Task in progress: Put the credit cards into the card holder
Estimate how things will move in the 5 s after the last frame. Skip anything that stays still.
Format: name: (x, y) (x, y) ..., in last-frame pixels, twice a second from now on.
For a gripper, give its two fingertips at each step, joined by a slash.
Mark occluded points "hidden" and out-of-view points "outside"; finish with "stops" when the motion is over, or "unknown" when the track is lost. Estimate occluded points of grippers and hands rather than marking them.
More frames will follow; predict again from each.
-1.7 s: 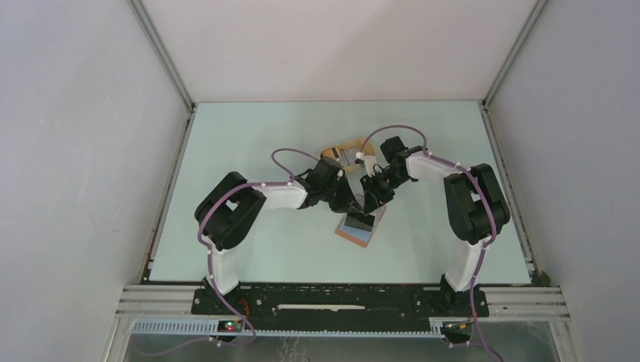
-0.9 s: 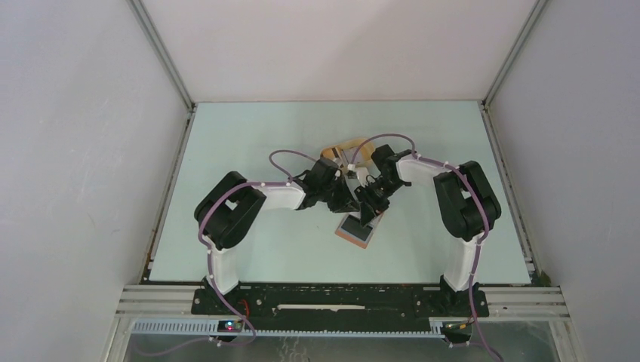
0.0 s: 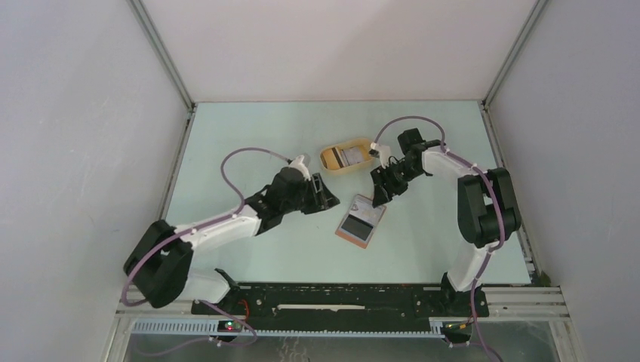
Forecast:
robot's left gripper: (328, 203)/(338, 201) (316, 228)/(326, 224) (329, 238)/(338, 232) (333, 239)/(341, 229) (346, 223)/(351, 216) (360, 211)/(365, 204) (358, 213)/(360, 211) stops
robot's right gripper: (374, 205)/(383, 199) (375, 206)/(384, 202) (376, 210)/(381, 208) (373, 213)/(376, 212) (371, 214)/(375, 214) (371, 214)/(375, 213) (379, 201)/(384, 200) (379, 195)/(383, 195) (376, 193)/(378, 193) stops

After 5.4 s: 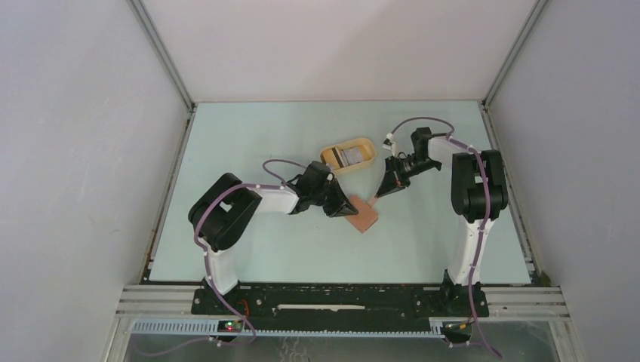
robot's right gripper: (378, 195)/(378, 195) (370, 199)/(370, 199) (365, 206)/(365, 206) (363, 207)/(363, 207) (362, 208)/(362, 208) (361, 208)/(361, 208) (361, 209)/(361, 209) (360, 211)/(360, 211) (360, 211)/(360, 211) (359, 213)/(359, 213) (355, 209)/(359, 206)

